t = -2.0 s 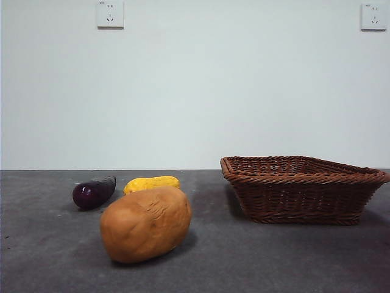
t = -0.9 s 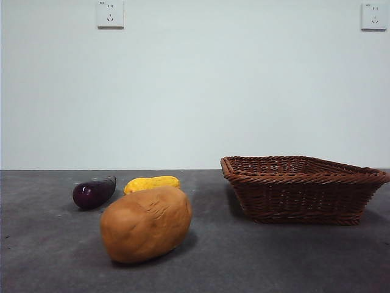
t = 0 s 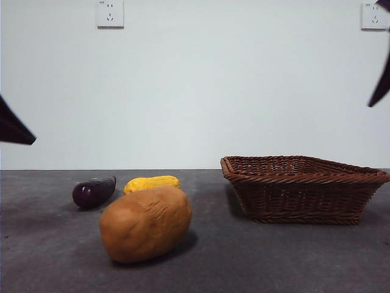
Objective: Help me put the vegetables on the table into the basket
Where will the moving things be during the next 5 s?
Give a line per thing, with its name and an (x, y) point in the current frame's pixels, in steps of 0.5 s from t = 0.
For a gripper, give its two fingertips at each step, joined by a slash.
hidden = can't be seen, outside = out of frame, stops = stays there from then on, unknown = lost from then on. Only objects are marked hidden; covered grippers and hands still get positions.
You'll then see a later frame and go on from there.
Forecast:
brown wicker basket: (305, 189) (305, 189) (305, 189) (304, 187) (304, 169) (306, 133) (308, 106) (309, 97) (327, 120) (299, 119) (297, 115)
yellow corn cob: (152, 186) (152, 186) (152, 186) (152, 186) (152, 186) (152, 186) (152, 186) (154, 186) (181, 105) (241, 89) (246, 125)
left gripper: (32, 143)/(35, 140) (73, 117)/(77, 114) (124, 101)/(128, 98) (148, 91)/(152, 88) (129, 119)/(138, 116) (132, 146)/(163, 141) (140, 176)/(174, 172) (146, 185)/(165, 188) (169, 101)/(195, 104) (228, 87)/(257, 84) (207, 101)/(256, 75)
right gripper: (369, 107)/(389, 134) (316, 128)/(372, 155) (308, 159)/(357, 176) (321, 174)/(345, 178) (330, 157)/(337, 159) (334, 122)/(340, 123) (337, 96)/(343, 97) (340, 86)/(346, 87) (360, 104)/(366, 104) (323, 102)/(330, 102) (321, 98)/(328, 98)

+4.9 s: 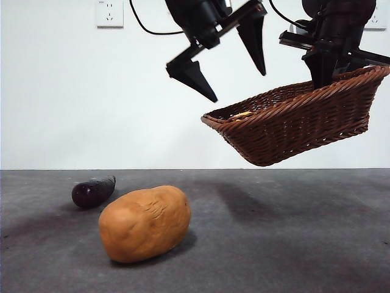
brown wicker basket: (297, 115) (298, 116) (297, 116) (296, 117) (297, 117) (265, 111) (235, 106) (258, 109) (283, 113) (292, 114) (292, 114)
orange-brown potato: (146, 225) (146, 225) (146, 225) (144, 224) (157, 101) (193, 44) (223, 71) (257, 95) (279, 102) (288, 104) (288, 104)
dark purple eggplant: (94, 192) (94, 192) (94, 192) (94, 192) (94, 192) (94, 192) (94, 192) (94, 192) (94, 192) (94, 192) (92, 181)
left gripper: (216, 101)/(264, 75) (142, 96)/(195, 77) (115, 160)/(165, 158) (123, 218)/(168, 236) (136, 108)/(189, 110) (177, 63)/(227, 41) (200, 74)/(255, 31) (175, 55)/(231, 12) (111, 120)/(164, 99) (72, 191)/(124, 185) (75, 188)/(109, 190)
right gripper: (321, 98)/(328, 98) (321, 98)/(328, 98) (320, 99)/(328, 99) (319, 100)/(326, 100) (320, 100)/(327, 100) (290, 94)/(297, 94) (266, 88)/(273, 88) (286, 92)/(293, 92) (307, 95)/(314, 95) (315, 96)/(322, 96) (315, 97)/(322, 97)

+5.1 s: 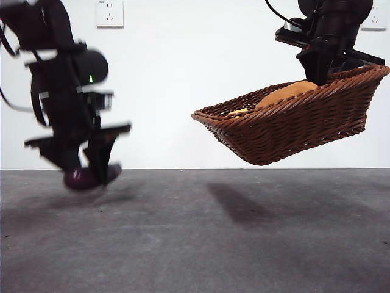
brown wicker basket: (292, 114) (268, 110) (234, 101) (251, 105) (288, 139) (305, 183) stops
yellow corn cob: (241, 123) hidden hidden hidden hidden (262, 176) stops
orange-brown potato: (288, 104) (266, 100) (237, 90) (252, 94) (285, 128) (302, 176) (303, 181) stops
dark purple eggplant: (91, 177) (169, 58) (183, 68) hidden hidden hidden hidden hidden hidden hidden hidden
left gripper: (77, 181)/(104, 186) (156, 65)/(189, 62) (170, 75)/(208, 58) (135, 52)/(166, 21) (84, 17)/(96, 5) outside outside outside outside outside outside
right gripper: (315, 97)/(322, 97) (295, 94)/(302, 94) (267, 85)/(274, 85) (282, 90)/(289, 90) (316, 124)/(323, 125) (332, 170)/(340, 172) (327, 158)/(349, 164) (321, 131)/(365, 145) outside outside outside

